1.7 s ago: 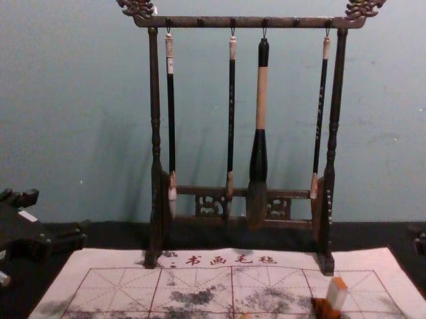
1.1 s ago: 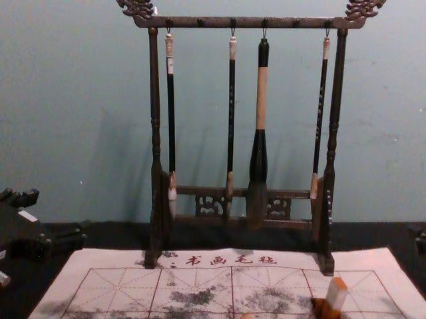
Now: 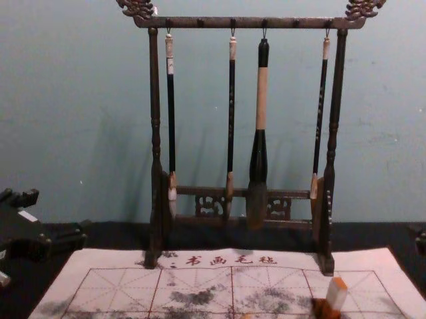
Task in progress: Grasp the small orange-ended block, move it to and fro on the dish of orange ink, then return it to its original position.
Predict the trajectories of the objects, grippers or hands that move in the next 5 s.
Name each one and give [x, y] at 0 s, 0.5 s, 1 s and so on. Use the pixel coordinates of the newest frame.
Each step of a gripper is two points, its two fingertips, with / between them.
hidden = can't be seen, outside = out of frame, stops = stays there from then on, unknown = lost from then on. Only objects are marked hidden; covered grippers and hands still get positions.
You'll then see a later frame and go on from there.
small orange-ended block: [334, 301] [334, 301] [334, 301] [334, 301] [334, 301] [334, 301] [334, 301] [334, 302] [335, 303] [332, 301] [327, 263]
robot's right gripper: [414, 228]/outside [406, 245]/outside [346, 310]/[395, 283] [309, 301]/[360, 280] [306, 291]/[357, 274] [298, 295]/[350, 278] [299, 294]/[350, 278] [309, 290]/[339, 280] [323, 287]/[330, 284] [322, 285]/[329, 283] [323, 242]/[329, 239]

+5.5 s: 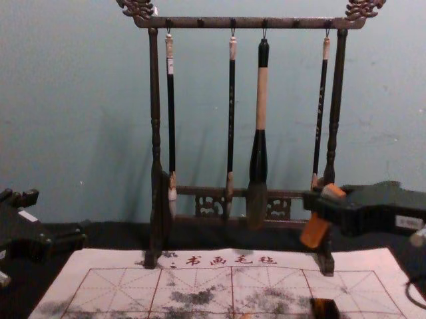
small orange-ended block: [322, 217] [277, 246] [249, 271] [244, 287] [240, 304] [237, 306] [238, 305] [241, 304] [244, 310] [244, 315] [236, 317]
robot's right gripper: [311, 195]/[316, 192] [259, 218]/[263, 215] [227, 262]/[231, 257] [222, 285]/[225, 280] [220, 299]/[223, 293] [218, 298]/[220, 291] [218, 295]/[220, 289] [222, 298]/[224, 292] [225, 305]/[227, 298] [228, 317]/[230, 309] outside/[217, 314]

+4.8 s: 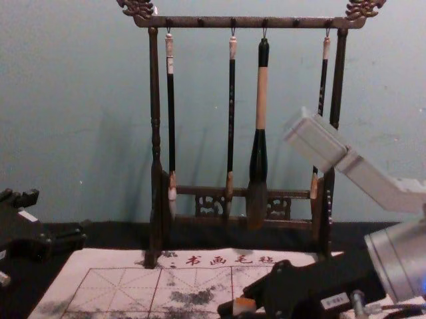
small orange-ended block: [242, 318] [227, 315] [250, 310] [252, 313] [244, 315] [236, 314] [237, 311] [244, 311] [247, 316] [231, 317] [225, 313]
robot's right gripper: outside/[223, 315] [207, 310]/[209, 303] [231, 305]/[233, 298] [234, 311]/[235, 304] [225, 316]/[226, 308] [209, 313]/[211, 306] [206, 305]/[208, 299] [228, 305]/[230, 298] [230, 318]/[232, 311] outside/[211, 315] [202, 311]/[204, 304]

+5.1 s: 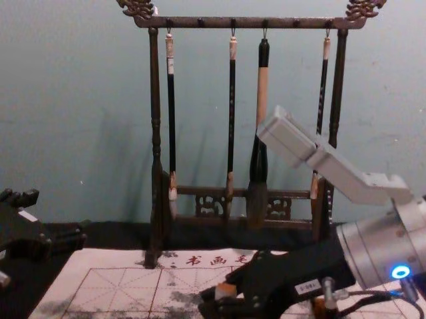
small orange-ended block: [224, 312] [238, 309] [240, 292] [266, 246] [306, 249] [339, 267] [343, 274] [345, 278] [341, 285] [337, 291] [331, 296]
robot's right gripper: [204, 309]/[206, 302] [220, 305]/[222, 298] [221, 282]/[223, 276] [242, 231]/[246, 226] [298, 218]/[303, 214] [325, 245]/[330, 242] [332, 256]/[338, 253] [330, 257]/[335, 254] [326, 263]/[332, 260] [323, 271]/[329, 268] [315, 279]/[320, 276]

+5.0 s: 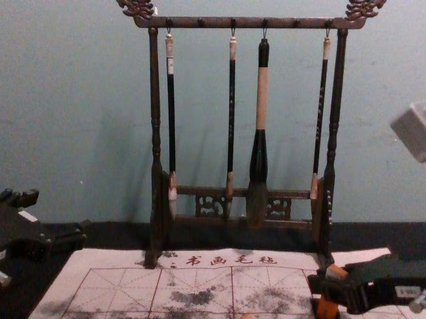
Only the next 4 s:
small orange-ended block: [331, 296] [327, 301] [325, 304] [324, 304] [325, 308] stops
robot's right gripper: [315, 279]/[320, 276] [310, 289]/[315, 285] [308, 292]/[313, 288] [303, 294]/[316, 284] [293, 301]/[323, 277] [289, 281]/[329, 251] [349, 242]/[400, 211] [368, 267]/[422, 236] [366, 264]/[420, 233]

